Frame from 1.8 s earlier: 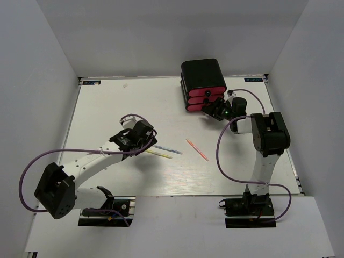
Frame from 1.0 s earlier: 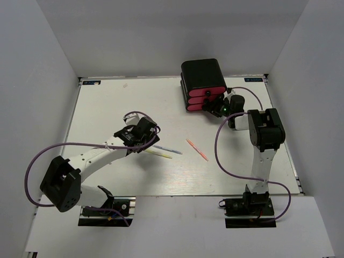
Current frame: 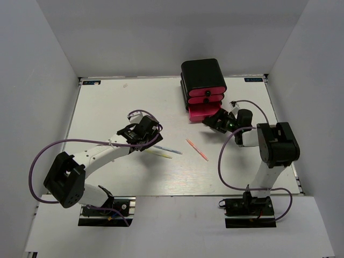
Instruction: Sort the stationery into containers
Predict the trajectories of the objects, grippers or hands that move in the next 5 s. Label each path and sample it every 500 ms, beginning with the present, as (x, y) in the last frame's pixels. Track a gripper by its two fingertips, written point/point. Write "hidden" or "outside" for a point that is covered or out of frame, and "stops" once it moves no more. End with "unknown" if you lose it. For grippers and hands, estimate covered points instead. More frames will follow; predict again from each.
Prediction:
orange pen: (197, 150) (197, 150) (197, 150) (197, 150) (199, 140) (203, 104) (204, 112) (207, 113) stops
robot's left gripper: (148, 144)/(160, 138) (156, 142)/(158, 141) (154, 147)/(160, 142) (152, 149)/(160, 144) (153, 153)/(160, 147) (154, 155)/(160, 150) (154, 155)/(160, 150) (153, 156)/(160, 151) (155, 158)/(160, 154) (159, 153)/(162, 151) (160, 150)/(164, 147)
robot's right gripper: (203, 121)/(210, 124) (205, 130)/(206, 130) (193, 149)/(196, 144) (192, 150)/(195, 145) (194, 147)/(194, 147) (198, 103)/(198, 103) (199, 109)/(199, 109) (202, 112)/(201, 106) (204, 118)/(208, 101) (202, 125)/(206, 110) (201, 129)/(206, 114)

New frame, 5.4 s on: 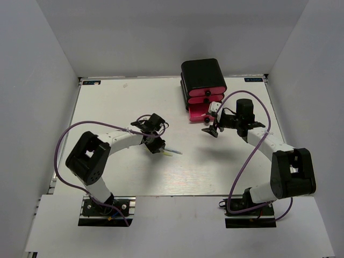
yellow pen: (159, 152) (159, 152) (160, 150) (159, 149) (176, 117) (200, 106) (202, 102) (202, 104) (206, 110) stops
blue pen: (168, 149) (168, 149) (169, 148) (178, 147) (186, 147) (192, 148) (196, 148) stops
robot's left gripper: (160, 151)/(163, 148) (158, 154)/(163, 151) (162, 153)/(163, 153) (159, 151)/(159, 151) (179, 120)/(179, 120) (197, 110)/(197, 110) (201, 103)/(201, 103) (199, 102)/(201, 104) (196, 102)/(199, 107) (176, 100)/(187, 108) (149, 122)/(164, 126)
robot's right gripper: (201, 129)/(206, 114) (201, 129)/(206, 114) (201, 130)/(206, 115) (201, 130)/(206, 114) (212, 117)/(212, 117) (221, 115)/(221, 115) (225, 117)/(225, 117) (220, 122)/(224, 119) (216, 126)/(220, 122) (206, 145)/(202, 134) (200, 148)/(194, 141)

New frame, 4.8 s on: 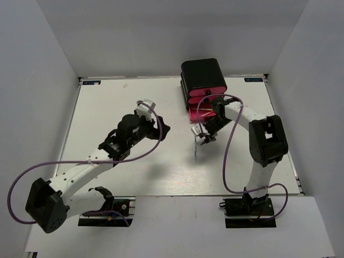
blue pen: (196, 148) (196, 148) (195, 149) (197, 133) (202, 113) (206, 111) hidden hidden hidden hidden hidden
pink drawer with black knob: (205, 111) (205, 111) (205, 111) (205, 111) (205, 111) (205, 111) (205, 111) (205, 111) (206, 111) (205, 108) (204, 104)
robot's left gripper: (156, 121)/(170, 127) (144, 127)/(159, 129) (143, 131)/(158, 131) (144, 131)/(159, 131) (147, 131)/(162, 132) stops
robot's right gripper: (200, 145)/(195, 137) (199, 149)/(192, 142) (195, 150)/(194, 149) (188, 136)/(188, 136) (204, 111)/(204, 111) (206, 112)/(206, 108) (204, 112)/(204, 112) (207, 125)/(207, 125) (212, 120)/(212, 120) (212, 114)/(212, 114) (210, 111)/(211, 111)

